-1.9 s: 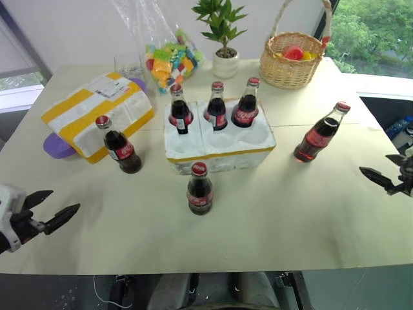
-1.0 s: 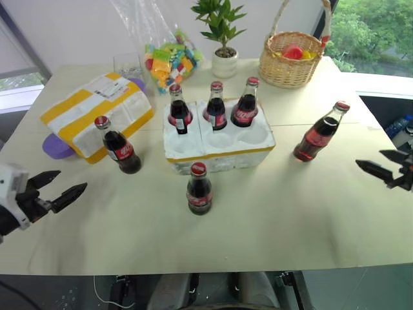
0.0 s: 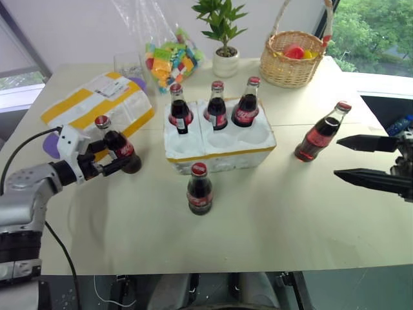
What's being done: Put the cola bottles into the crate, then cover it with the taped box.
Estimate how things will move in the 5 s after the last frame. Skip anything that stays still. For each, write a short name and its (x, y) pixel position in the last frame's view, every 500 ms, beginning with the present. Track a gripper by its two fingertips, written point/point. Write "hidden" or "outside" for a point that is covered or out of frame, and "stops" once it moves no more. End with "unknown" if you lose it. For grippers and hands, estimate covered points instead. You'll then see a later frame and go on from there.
cola bottle: (120, 146) (137, 119) (153, 92) (189, 84) (212, 107) (227, 125) (224, 128) stops
cola bottle: (200, 190) (200, 190) (200, 190) (200, 190) (200, 190) (200, 190) (200, 190) (200, 190) (201, 190) (203, 189) (185, 190)
left gripper: (116, 140)/(132, 158) (137, 119)/(154, 140) (158, 97)/(176, 122) (193, 89)/(208, 116) (214, 103)/(223, 130) (227, 110)/(230, 139) (178, 155)/(177, 189) (175, 172)/(177, 205) (194, 174)/(198, 204) (203, 177)/(206, 204) (187, 180)/(190, 205)
right gripper: (336, 142)/(333, 172) (328, 142)/(324, 173) (319, 141)/(315, 174) (314, 141)/(308, 174) (314, 141)/(304, 173) (313, 140)/(300, 170) (306, 138)/(297, 168) (302, 138)/(296, 168) (302, 140)/(296, 170) (302, 143)/(296, 173) (303, 147)/(297, 178)

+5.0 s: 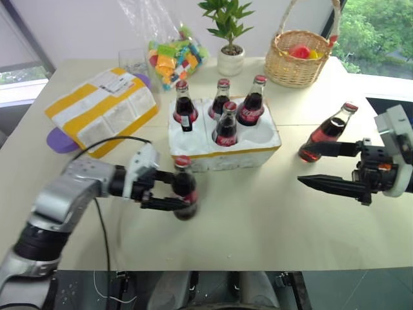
cola bottle: (185, 190) (167, 103) (184, 111) (184, 130) stops
cola bottle: (321, 134) (321, 134) (321, 134) (321, 134) (321, 134) (321, 134) (322, 132) (328, 93) (274, 105) (254, 123) (256, 127)
left gripper: (187, 180)/(190, 205) (170, 104)/(181, 123) (187, 110)/(194, 128) (184, 122)/(189, 148) (163, 143)/(163, 174) (167, 150)/(170, 184) (174, 150)/(179, 184) (176, 146)/(181, 181) (172, 141)/(180, 175) (168, 142)/(177, 173) (82, 138)/(107, 161)
right gripper: (303, 147)/(297, 178) (302, 145)/(296, 175) (304, 146)/(297, 173) (308, 141)/(296, 165) (337, 145)/(314, 157) (339, 138)/(317, 143) (326, 128)/(305, 134) (320, 96)/(298, 102) (271, 108)/(250, 114) (256, 118)/(239, 133) (299, 107)/(285, 128)

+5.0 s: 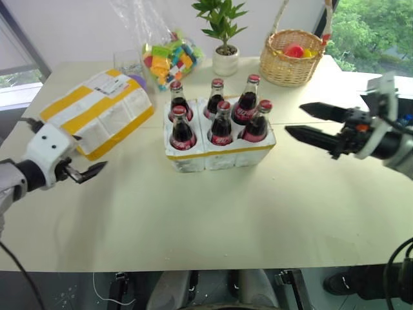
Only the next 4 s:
white foam box with yellow tape: (99, 116) (99, 116) (99, 112) (106, 92) (185, 48) (208, 66) (226, 94) (220, 107) (220, 107)
left gripper: (82, 138)/(107, 161) (65, 132)/(81, 153) (65, 134)/(72, 146) (59, 108)/(66, 121) (106, 58)/(114, 75) (133, 66)/(137, 83) (154, 77)/(155, 96) (133, 100)/(134, 135) (123, 128)/(137, 156)
right gripper: (299, 107)/(285, 128) (313, 103)/(296, 121) (314, 105)/(297, 125) (318, 109)/(304, 134) (310, 115)/(297, 139) (308, 111)/(293, 133) (307, 108)/(292, 129) (307, 111)/(292, 131) (311, 124)/(297, 146)

